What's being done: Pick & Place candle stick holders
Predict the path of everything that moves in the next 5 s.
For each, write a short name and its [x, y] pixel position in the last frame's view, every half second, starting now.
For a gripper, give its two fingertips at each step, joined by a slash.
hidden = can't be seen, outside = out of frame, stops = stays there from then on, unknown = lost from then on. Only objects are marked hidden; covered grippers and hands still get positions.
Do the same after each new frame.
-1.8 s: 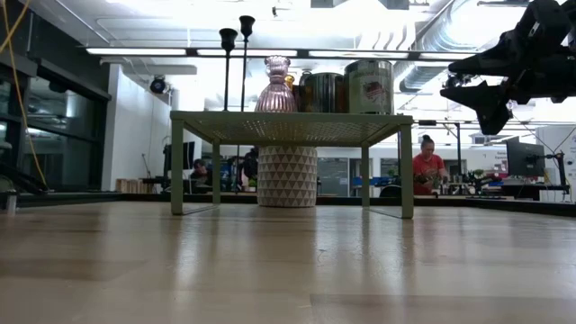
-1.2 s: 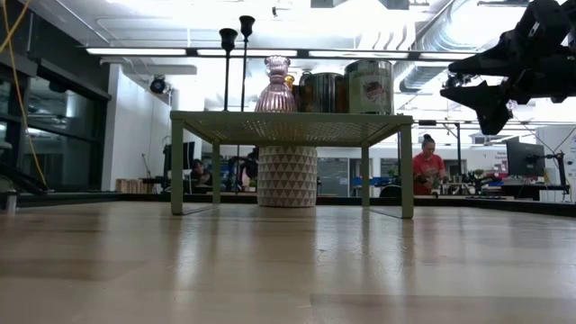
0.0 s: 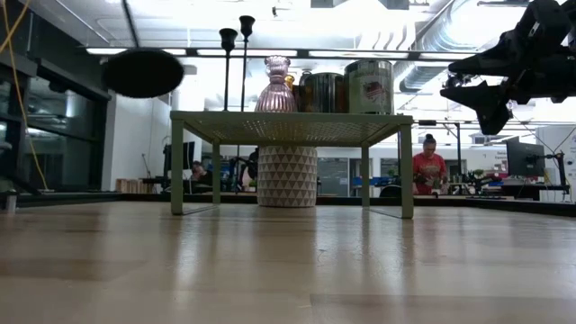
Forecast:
black candlestick holder: [140, 54] [195, 49] [229, 44] [239, 42] [237, 37] [232, 27] [168, 64] [98, 115] [103, 123] [107, 130] [107, 130]
pink ribbed glass vase: [276, 87] [276, 87] [276, 87] [280, 87] [284, 87] stops
robot's left gripper: outside outside outside outside outside outside outside [99, 38]/[87, 25] [110, 53]/[96, 39] [116, 58]/[101, 43] [113, 56]/[93, 38]

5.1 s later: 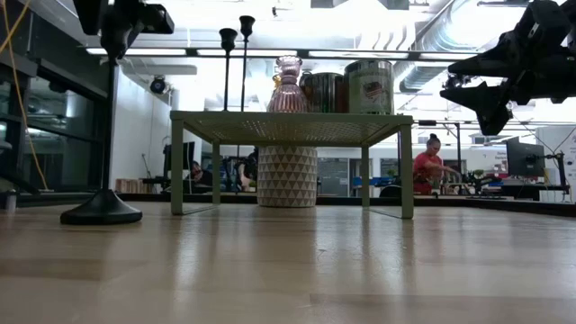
black candlestick holder: [107, 130] [107, 130] [107, 130] [107, 130] [107, 130] [107, 130] [107, 130] [107, 130] [107, 130] [108, 126] [113, 111]
robot's left gripper: [115, 58]/[92, 36] [119, 45]/[97, 16] [82, 48]/[68, 12] [86, 109]/[71, 92] [118, 94]/[103, 79] [136, 70]/[119, 48] [136, 65]/[125, 51] [141, 65]/[131, 52] [148, 59]/[141, 45] stops

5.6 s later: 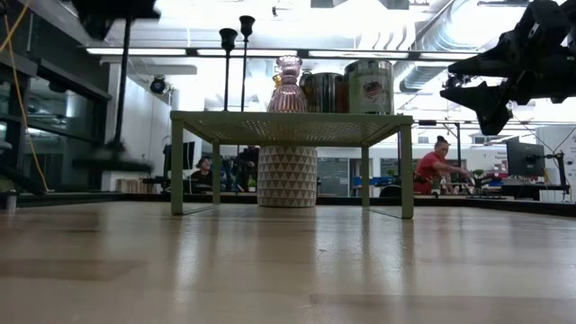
black candlestick holder: [120, 92] [155, 66] [190, 40] [219, 59] [227, 58] [230, 59] [233, 61] [230, 61] [230, 61] [230, 61] [226, 59]
robot's left gripper: [160, 16]/[157, 5] outside outside outside [254, 1]/outside [254, 1]/outside [260, 9]/[264, 3] [256, 13]/[260, 7] [256, 15]/[260, 9] [256, 16]/[260, 10] [247, 30]/[254, 23]

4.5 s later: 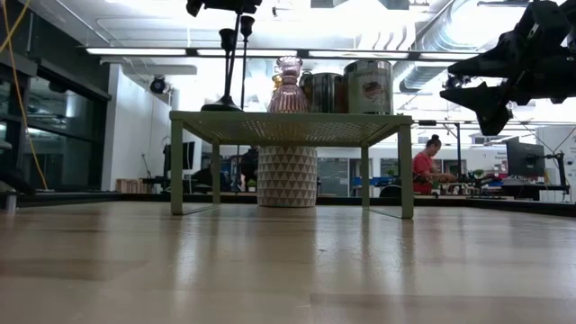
black candlestick holder: [230, 61] [226, 59] [226, 59] [226, 59] [225, 60] [222, 63] [224, 121] [243, 177] [270, 196] [299, 196] [328, 196]
pink ribbed glass vase: [289, 87] [290, 87] [290, 87] [290, 87] [290, 87] [293, 88] [308, 89] [312, 89] stops
robot's left gripper: [256, 16]/[260, 10] [247, 30]/[254, 23] [247, 28]/[258, 17] [243, 3]/outside outside outside [143, 38]/[142, 37] [142, 20]/[141, 18] [124, 55]/[123, 53] [148, 60]/[147, 58] [209, 65]/[206, 63]

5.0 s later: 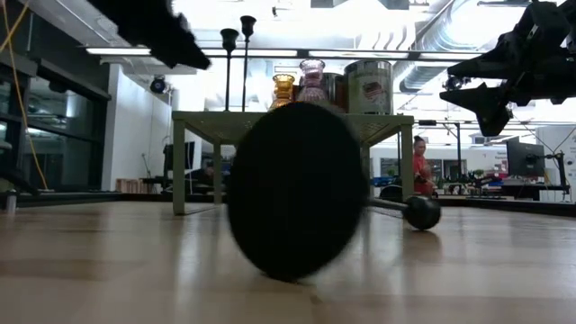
black candlestick holder: [328, 196] [435, 194] [484, 193] [432, 193] [385, 195] [351, 196] [321, 190] [300, 129] [252, 6] [229, 15] [206, 24]
robot's left gripper: [209, 65]/[206, 63] [294, 98]/[310, 78] [359, 111]/[399, 77] [400, 122]/[457, 79] [338, 152]/[389, 127] [282, 209]/[316, 212] [260, 230]/[268, 234] [280, 182]/[280, 182] [319, 2]/[319, 2] outside [240, 19]/[240, 18]

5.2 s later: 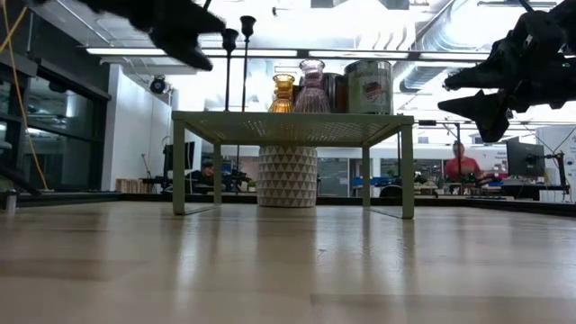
black candlestick holder: [197, 27] [191, 33] [191, 36] [201, 43] [212, 51] [217, 57] stops
robot's left gripper: [228, 23]/[228, 23] [213, 19]/[213, 19] [213, 37]/[213, 37] [224, 51]/[224, 51] [236, 63]/[236, 63] [240, 78]/[240, 78] [240, 83]/[240, 83] [240, 86]/[240, 85] [240, 88]/[241, 88] [239, 93]/[241, 89] [239, 84]/[240, 78]

